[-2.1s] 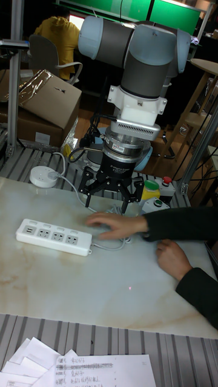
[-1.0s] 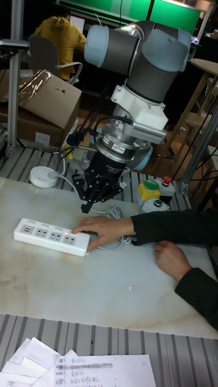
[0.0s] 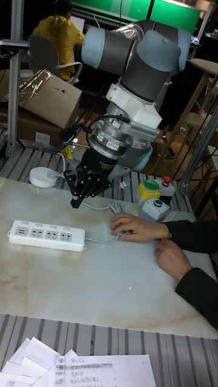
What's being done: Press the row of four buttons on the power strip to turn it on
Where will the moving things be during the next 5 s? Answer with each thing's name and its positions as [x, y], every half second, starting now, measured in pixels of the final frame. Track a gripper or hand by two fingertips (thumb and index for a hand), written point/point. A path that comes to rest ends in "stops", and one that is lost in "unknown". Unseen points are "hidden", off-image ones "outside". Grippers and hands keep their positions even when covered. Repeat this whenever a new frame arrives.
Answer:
white power strip: [47, 236] [55, 237] [63, 238] [66, 241] [70, 244] [73, 246] [75, 248] [73, 250] [70, 251] [67, 252] [63, 253]
bundled grey power cord: [115, 219] [117, 219] [118, 220] [119, 220] [121, 221] [121, 221] [123, 223] [123, 224] [122, 224] [121, 224] [119, 224]
black robot gripper: [74, 206]/[76, 207] [74, 203]/[77, 204] [75, 200]/[77, 201] [73, 201]/[75, 202] [71, 203]/[73, 204] [69, 203]/[71, 204] [68, 198]/[70, 199] [61, 204]/[64, 205] [52, 216]/[54, 217] [42, 228]/[45, 229] [43, 235]/[45, 235]
human hand on the left: [120, 239]/[113, 234] [121, 242]/[116, 238] [122, 245]/[120, 242] [125, 246]/[122, 243] [129, 246]/[125, 244] [132, 246]/[127, 246] [136, 247]/[132, 247] [136, 249]/[132, 249] [129, 245]/[123, 245] [121, 240]/[111, 235] [116, 238]/[104, 232]

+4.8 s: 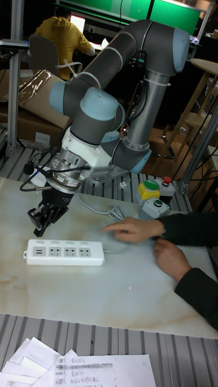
white power strip: [65, 252] [59, 253] [53, 254] [47, 255] [47, 257] [49, 258] [53, 258] [58, 257] stops
black robot gripper: [37, 235]/[39, 236] [51, 234]/[54, 235] [66, 233]/[68, 234] [80, 232]/[82, 232] [83, 237]/[86, 237] [86, 241]/[88, 242] [82, 243]/[85, 244] [79, 246]/[81, 247] [78, 244]/[80, 245] [76, 242]/[78, 243] [74, 240]/[77, 241]
human hand on the left: [116, 236]/[103, 230] [115, 240]/[105, 234] [115, 243]/[108, 239] [114, 246]/[110, 244] [114, 244]/[110, 242] [116, 243]/[112, 241] [121, 246]/[116, 245] [126, 250]/[121, 248] stops

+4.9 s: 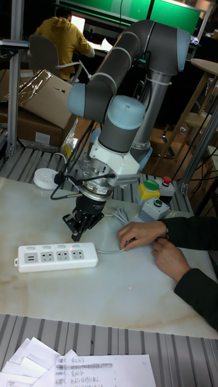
white power strip: [58, 257] [58, 257] [58, 257] [58, 257] [58, 257] [58, 257] [58, 257] [58, 257] [63, 257] [73, 256] [73, 256]
bundled grey power cord: [123, 225] [123, 225] [123, 225] [123, 225] [123, 225] [123, 225] [123, 225] [123, 225] [124, 224] [127, 222] [127, 222]
black robot gripper: [74, 240]/[77, 241] [70, 243]/[72, 244] [64, 246]/[66, 247] [59, 246]/[62, 246] [57, 238]/[59, 239] [49, 244]/[51, 245] [44, 247]/[46, 248] [44, 249]/[46, 250] [43, 247]/[46, 248] [43, 241]/[46, 242] [45, 246]/[47, 247]
human hand on the left: [126, 250]/[121, 248] [126, 250]/[121, 248] [126, 250]/[121, 248] [126, 250]/[121, 248] [126, 250]/[121, 248] [126, 250]/[121, 248] [126, 250]/[121, 248] [126, 250]/[121, 248] [129, 249]/[125, 248] [137, 247]/[133, 246] [137, 247]/[133, 246]

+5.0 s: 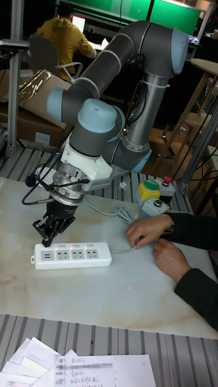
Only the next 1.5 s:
black robot gripper: [45, 246]/[47, 247] [45, 248]/[47, 249] [58, 237]/[61, 237] [65, 231]/[67, 232]

